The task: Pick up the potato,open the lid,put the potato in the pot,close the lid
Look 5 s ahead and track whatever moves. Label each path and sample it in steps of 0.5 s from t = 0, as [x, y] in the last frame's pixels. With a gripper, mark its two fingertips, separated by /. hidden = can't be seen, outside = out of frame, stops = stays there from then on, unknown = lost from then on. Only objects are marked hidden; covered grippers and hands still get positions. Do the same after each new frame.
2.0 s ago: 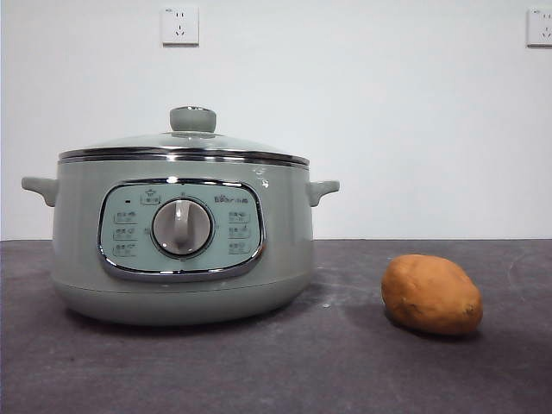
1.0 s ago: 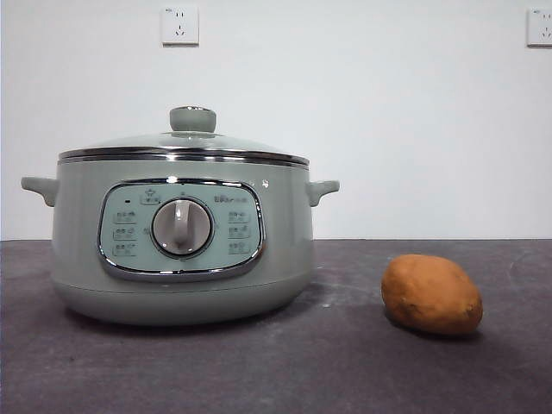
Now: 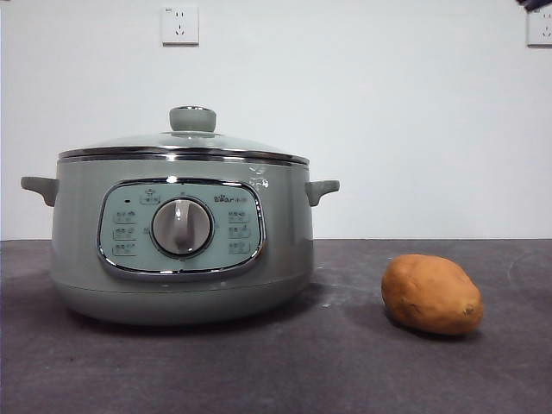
orange-brown potato: [431, 294] [431, 294] [431, 294] [436, 292] [474, 188] [508, 105] [505, 92] [469, 70] [352, 52] [211, 116] hidden
glass pot lid with knob: [185, 141] [185, 141] [185, 141] [185, 141] [185, 141] [185, 141] [178, 112] [164, 47] hidden hidden hidden
left gripper: outside outside outside outside [92, 36]/[138, 0] [150, 81]/[199, 60] [172, 128]/[223, 116] outside outside outside outside
right gripper: outside [452, 23]/[524, 82] [370, 205]/[451, 218] [383, 272]/[464, 268] [420, 190]/[505, 176] [455, 108]/[541, 87] [453, 94]/[542, 80] [418, 65]/[519, 65] [309, 41]/[395, 56] [177, 114]/[242, 120] [164, 207]/[227, 215]

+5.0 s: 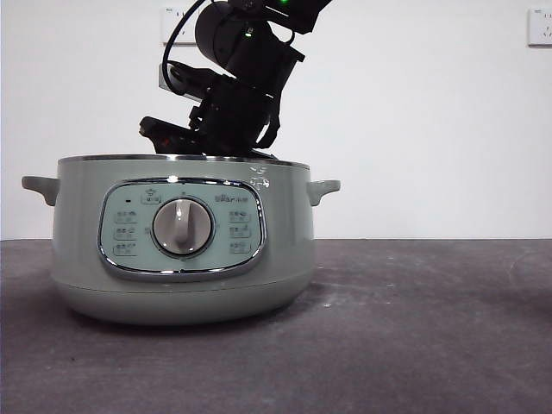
glass pot lid with knob: hidden hidden hidden [185, 86] [188, 83] [188, 100] [189, 114] [185, 132] [182, 139] stops
left gripper: outside outside outside [179, 47]/[223, 53] [182, 44]/[225, 51] [182, 63]/[225, 70] [182, 78]/[225, 86] [177, 107]/[219, 109] [172, 120]/[215, 118] stops
right gripper: [164, 207]/[227, 216] [158, 193]/[232, 206] [239, 0]/[300, 27] outside outside outside outside outside outside outside outside

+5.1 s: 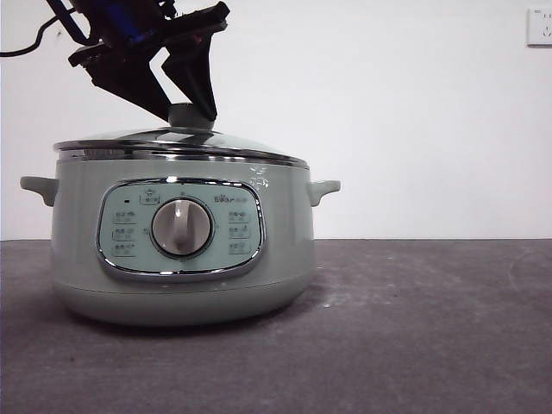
left gripper: [171, 121]/[214, 119] [173, 118]/[227, 110] outside outside outside outside outside outside outside outside outside

